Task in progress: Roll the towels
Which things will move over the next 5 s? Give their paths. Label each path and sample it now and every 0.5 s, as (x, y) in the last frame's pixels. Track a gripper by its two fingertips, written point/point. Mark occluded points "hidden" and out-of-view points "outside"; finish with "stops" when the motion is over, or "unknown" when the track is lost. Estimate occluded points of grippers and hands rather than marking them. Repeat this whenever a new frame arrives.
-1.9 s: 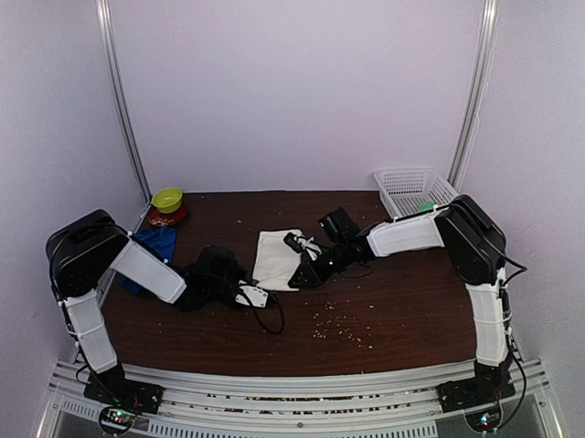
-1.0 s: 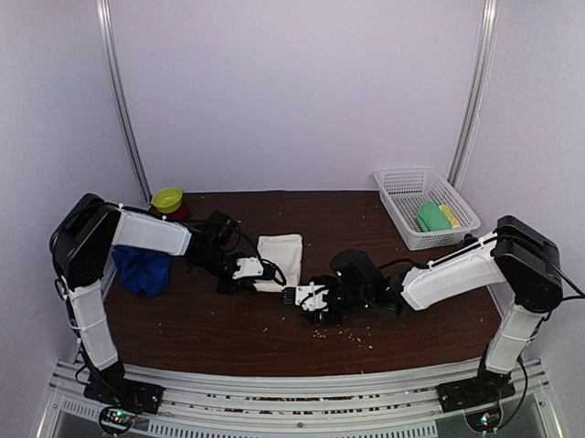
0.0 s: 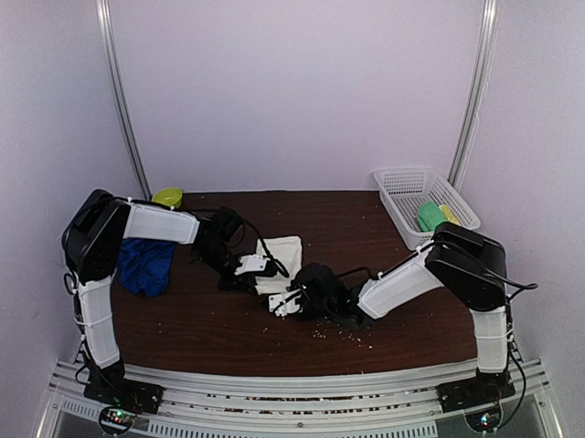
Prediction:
white towel: (278, 266) (275, 270) (272, 275) (271, 276) (272, 276) (273, 276) (273, 276) (275, 276) (277, 276) (278, 281) (279, 285)
robot's left gripper: (256, 293)/(255, 294) (251, 292)/(248, 300) (239, 277)/(235, 297) (225, 281)/(224, 304) (233, 293)/(230, 315) (244, 287)/(242, 306) (249, 284)/(247, 300) (249, 292)/(249, 293) (252, 292)/(252, 293) (254, 304)/(253, 306) (253, 310)/(253, 312)
robot's right gripper: (289, 292)/(289, 289) (286, 295)/(286, 293) (284, 303)/(284, 301) (280, 302)/(281, 300) (280, 300)/(281, 299) (282, 300)/(283, 299) (282, 300)/(282, 300) (282, 301)/(282, 300) (284, 301)/(286, 297) (301, 286)/(307, 276) (307, 318)/(312, 298)

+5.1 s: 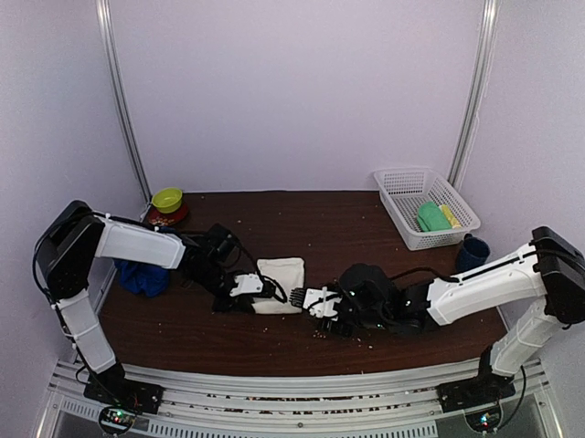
white towel: (279, 286) (280, 285) (281, 285) (281, 284) (278, 283) (274, 284) (270, 287) (267, 289) stops
robot's left gripper: (254, 310)/(253, 312) (257, 309)/(257, 311) (258, 310)/(257, 311) (258, 310)/(257, 311) (257, 307)/(255, 316) (241, 284)/(239, 304) (230, 285)/(230, 306) (234, 292)/(233, 312) (241, 292)/(240, 311) (239, 301)/(237, 319) (240, 307)/(239, 309)
robot's right gripper: (308, 319)/(314, 297) (300, 334)/(302, 310) (292, 323)/(294, 301) (293, 311)/(294, 296) (291, 308)/(291, 304) (286, 311)/(286, 308) (281, 313)/(281, 310) (276, 311)/(276, 308) (272, 317)/(272, 315) stops

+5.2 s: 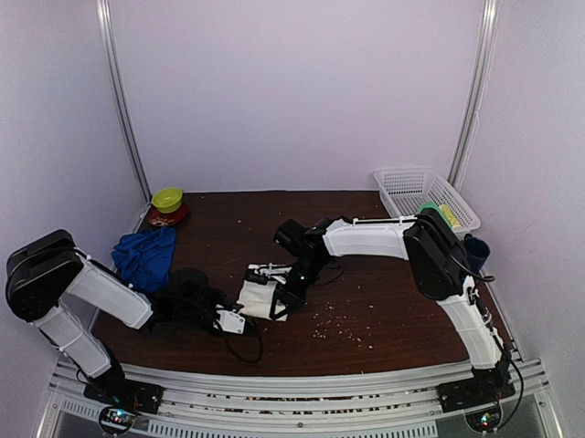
white towel: (265, 293) (269, 293) (271, 288) (272, 287) (272, 286) (270, 285) (266, 286) (260, 288) (254, 293) stops
robot's left gripper: (241, 308)/(241, 309) (245, 311)/(245, 312) (247, 307)/(247, 309) (249, 306)/(248, 307) (249, 306)/(248, 308) (248, 307)/(248, 308) (241, 296)/(237, 308) (220, 285)/(219, 301) (216, 290)/(215, 308) (224, 308)/(222, 326) (232, 300)/(230, 317)
robot's right gripper: (273, 318)/(274, 316) (287, 314)/(289, 304) (307, 321)/(310, 300) (293, 326)/(293, 302) (280, 313)/(281, 291) (280, 304)/(280, 297) (276, 305)/(276, 300) (271, 310)/(271, 305) (260, 313)/(261, 309) stops

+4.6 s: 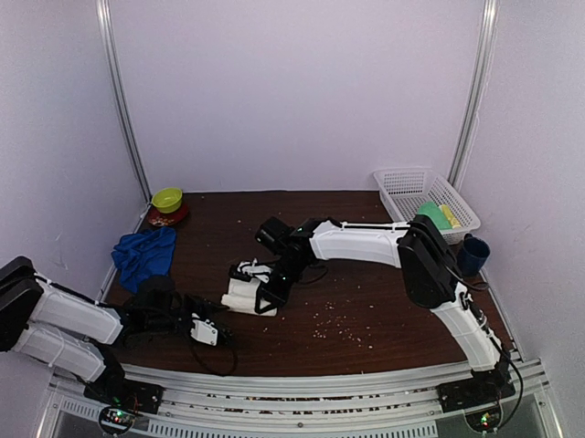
white towel: (251, 294) (252, 296) (253, 296) (254, 296) (257, 295) (264, 292) (267, 291) (268, 290) (266, 289) (263, 290) (260, 292)
robot's left gripper: (228, 307)/(226, 324) (232, 298)/(231, 315) (234, 299)/(232, 315) (235, 305)/(234, 307) (239, 307)/(239, 310) (247, 305)/(247, 308) (251, 304)/(250, 307) (251, 305)/(250, 307) (251, 305)/(250, 307) (250, 304)/(250, 307) (240, 299)/(236, 311)
robot's right gripper: (258, 313)/(260, 310) (258, 316)/(259, 313) (259, 317)/(260, 314) (258, 317)/(260, 313) (277, 307)/(283, 295) (309, 311)/(315, 287) (293, 330)/(294, 301) (277, 317)/(277, 292) (278, 308)/(278, 290) (278, 308)/(278, 300) (273, 309)/(273, 303)

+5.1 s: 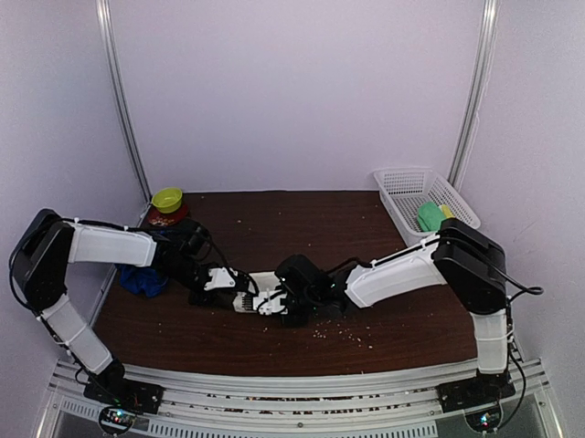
white towel: (259, 292) (253, 292) (250, 293) (249, 298) (249, 301) (250, 301) (251, 299) (256, 294) (259, 290) stops
robot's left gripper: (231, 294)/(228, 307) (219, 285)/(219, 300) (216, 299)/(215, 315) (230, 304)/(227, 321) (232, 305)/(230, 316) (233, 306)/(232, 313) (233, 307)/(233, 309) (238, 303)/(238, 305) (244, 297)/(244, 298) stops
robot's right gripper: (273, 310)/(273, 303) (262, 310)/(262, 304) (259, 308)/(260, 303) (258, 316)/(259, 312) (259, 318)/(260, 315) (259, 319)/(260, 315) (262, 320)/(264, 312) (289, 306)/(293, 291) (303, 328)/(304, 303) (283, 317)/(283, 292) (268, 303)/(267, 282)

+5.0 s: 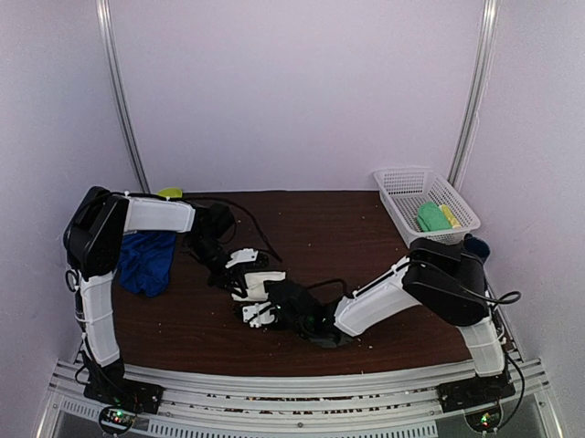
white towel: (260, 287) (259, 286) (255, 286) (251, 288) (246, 290) (245, 288) (246, 288) (248, 287) (250, 285) (252, 276) (254, 272)
robot's left gripper: (245, 297)/(244, 298) (244, 297)/(244, 298) (236, 286)/(234, 297) (213, 272)/(214, 287) (210, 285)/(210, 304) (223, 270)/(224, 286) (229, 283)/(229, 295) (235, 285)/(235, 288) (237, 286)/(237, 287) (238, 276)/(238, 277) (240, 273)/(240, 273)
robot's right gripper: (268, 302)/(267, 282) (267, 294)/(267, 288) (264, 296)/(264, 290) (261, 300)/(261, 294) (255, 299)/(256, 294) (253, 298)/(254, 292) (254, 297)/(255, 292) (256, 295)/(257, 290) (263, 299)/(268, 282) (281, 293)/(297, 266) (289, 281)/(311, 254)

